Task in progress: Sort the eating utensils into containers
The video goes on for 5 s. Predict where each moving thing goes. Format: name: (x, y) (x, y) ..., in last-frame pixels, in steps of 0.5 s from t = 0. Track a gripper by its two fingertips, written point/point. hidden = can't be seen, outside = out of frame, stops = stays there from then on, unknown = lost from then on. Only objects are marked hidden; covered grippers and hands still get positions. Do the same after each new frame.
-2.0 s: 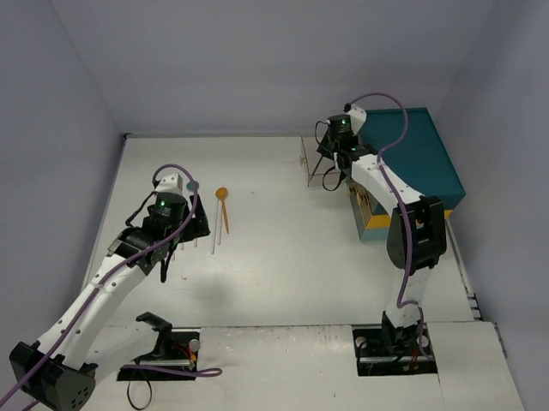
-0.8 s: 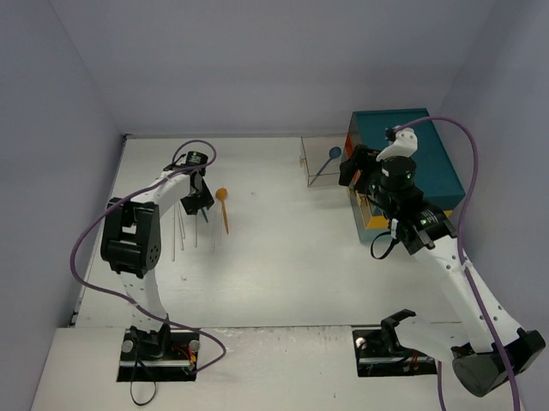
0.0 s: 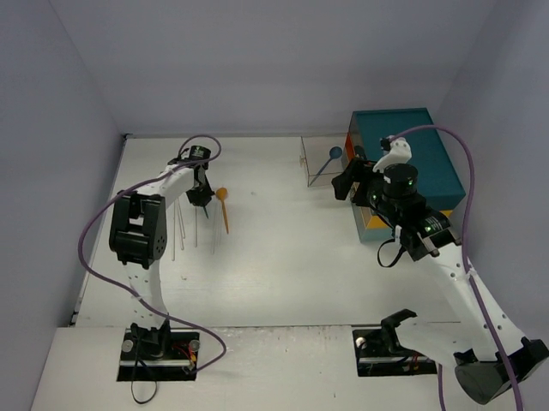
teal spoon: (200, 196) (253, 147) (275, 160) (281, 165) (298, 159) (322, 155) (322, 161) stops
robot's left gripper: (203, 205)/(206, 204) (250, 165)/(253, 165) (273, 179)/(275, 179) (277, 181)/(279, 182) (241, 193)/(268, 196) (200, 223)/(232, 220) (200, 230)/(231, 226) (215, 223)/(234, 220) (223, 222)/(231, 220) (222, 220)/(231, 218) (227, 208)/(229, 208)
robot's right gripper: (334, 180)/(359, 183) (292, 173)/(315, 171) (275, 162)/(293, 161) (277, 160)/(279, 160) (300, 152)/(302, 152) (325, 137)/(328, 138) (320, 139)/(334, 143) (341, 132)/(363, 137) (357, 161)/(382, 166) (358, 167)/(384, 172) (358, 169)/(383, 173)

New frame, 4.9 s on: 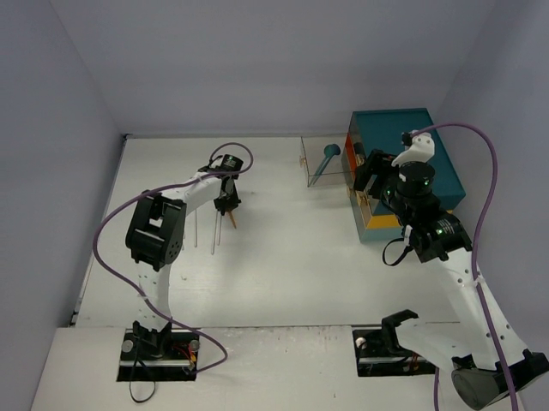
orange spoon: (228, 205) (238, 190) (270, 157) (284, 161) (298, 158) (329, 155) (325, 159) (323, 161) (323, 161) (328, 161) (330, 161)
small clear drawer: (325, 160) (325, 160) (325, 160) (325, 160) (325, 160) (325, 160) (325, 160) (325, 160) (325, 160) (329, 160) (339, 160)
robot's left gripper: (226, 210)/(229, 209) (231, 197)/(234, 197) (274, 166)/(276, 166) (285, 169)/(288, 170) (285, 172)/(288, 173) (214, 194)/(243, 193) (163, 225)/(197, 220) (159, 227)/(194, 223) stops
robot's right gripper: (358, 169)/(384, 173) (345, 170)/(369, 173) (299, 164)/(320, 163) (283, 156)/(301, 156) (284, 157)/(286, 157) (329, 136)/(332, 137) (326, 145)/(328, 145) (316, 145)/(333, 150) (281, 156)/(306, 151) (269, 174)/(295, 166) (287, 164)/(316, 158)

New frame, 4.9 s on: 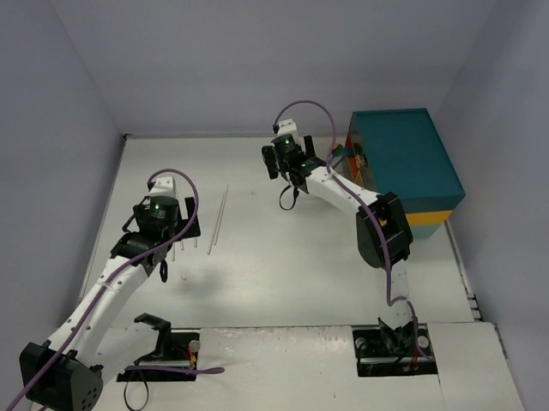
small clear drawer: (332, 160) (359, 159) hidden hidden hidden hidden hidden hidden hidden hidden hidden
wide clear drawer: (377, 164) (377, 164) (377, 164) (377, 164) (377, 164) (377, 164) (365, 165) (353, 167) (353, 167) (353, 167) (341, 168)
robot's left gripper: (157, 227)/(192, 222) (158, 228)/(193, 223) (159, 228)/(193, 224) (159, 229)/(193, 224) (151, 229)/(187, 226) (144, 226)/(181, 223) stops
robot's right gripper: (279, 167)/(307, 160) (311, 167)/(340, 162) (324, 164)/(353, 161) (322, 142)/(356, 140) (331, 152)/(365, 149) (329, 161)/(361, 158) (316, 162)/(349, 159) (298, 167)/(331, 159) (295, 157)/(328, 146) (304, 173)/(336, 165) (291, 172)/(323, 165)

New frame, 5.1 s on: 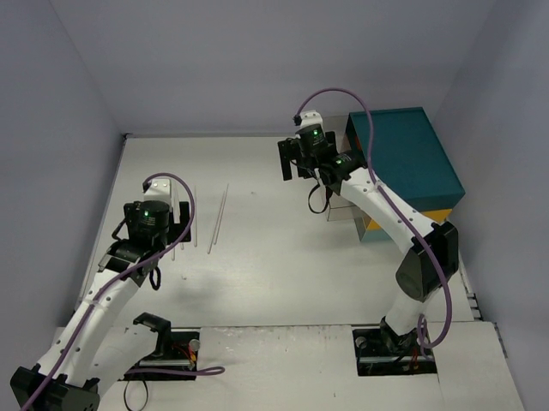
white chopstick: (174, 225) (174, 225) (174, 225) (174, 225) (171, 224) (170, 221) (181, 177) (222, 153) (246, 150) (276, 149) (307, 148)
robot's left gripper: (144, 226)/(181, 225) (152, 228)/(185, 228) (163, 238)/(177, 236) (166, 238)/(176, 237) (167, 239)/(173, 239) (169, 234)/(171, 233) (183, 186)/(186, 184) (229, 165)/(231, 164) (250, 167)/(252, 166) (255, 166)/(256, 166) (221, 177)/(243, 169)
robot's right gripper: (287, 170)/(320, 163) (291, 160)/(325, 154) (331, 159)/(370, 156) (345, 174)/(383, 172) (345, 177)/(384, 173) (338, 179)/(375, 173) (283, 188)/(312, 175) (252, 191)/(275, 179) (248, 190)/(260, 184) (256, 185)/(259, 184) (290, 170)/(293, 169)

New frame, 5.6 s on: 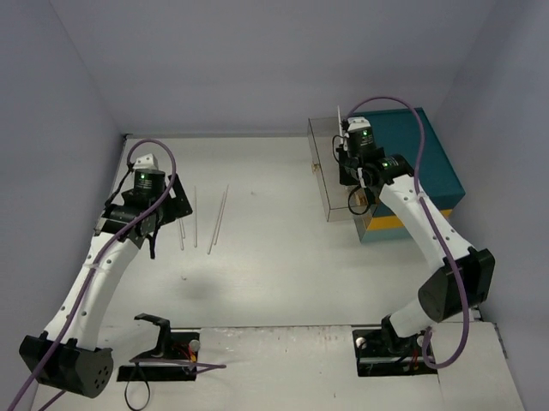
white chopstick: (342, 147) (335, 167) stops
white chopstick: (178, 216) (178, 216) (178, 216) (178, 216) (163, 219) (185, 187) (222, 154) (268, 146) (268, 146) (313, 153) (334, 163)
robot's left gripper: (156, 216)/(185, 206) (160, 229)/(186, 222) (167, 244)/(188, 240) (175, 245)/(184, 243) (171, 248)/(174, 247) (166, 219)/(168, 218) (232, 193)/(234, 192) (273, 189)/(275, 189) (269, 189)/(282, 188) (193, 206)/(217, 198) (166, 233)/(191, 227)
robot's right gripper: (343, 176)/(345, 176) (337, 181)/(347, 180) (349, 161)/(370, 159) (350, 163)/(371, 161) (349, 165)/(370, 162) (322, 165)/(339, 161) (267, 171)/(281, 166) (257, 165)/(268, 161) (269, 162)/(271, 161) (335, 153)/(337, 153) (332, 174)/(336, 174)

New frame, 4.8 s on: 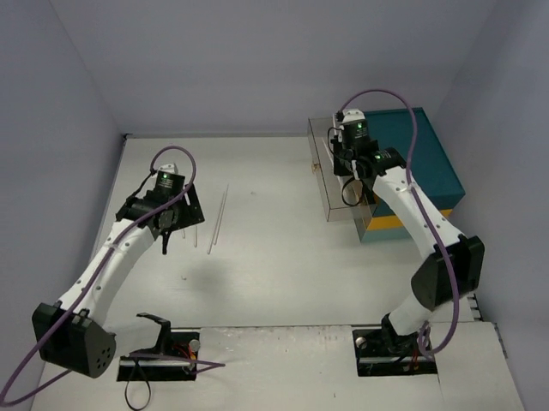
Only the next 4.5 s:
white chopstick: (337, 156) (330, 170) stops
white chopstick: (179, 206) (179, 206) (179, 206) (179, 206) (180, 182) (217, 153) (259, 140) (282, 139) (324, 142) (336, 163)
robot's left gripper: (172, 225)/(197, 218) (164, 237)/(187, 232) (169, 239)/(184, 236) (178, 230)/(184, 229) (180, 214)/(183, 214) (229, 178)/(231, 178) (268, 180)/(270, 180) (264, 183)/(274, 182) (187, 207)/(211, 201) (173, 226)/(197, 222)
robot's right gripper: (337, 166)/(339, 166) (330, 174)/(338, 173) (347, 154)/(365, 152) (349, 163)/(368, 161) (322, 165)/(349, 159) (267, 172)/(288, 163) (253, 164)/(265, 159) (263, 163)/(265, 162) (338, 155)/(341, 155) (339, 175)/(344, 174)

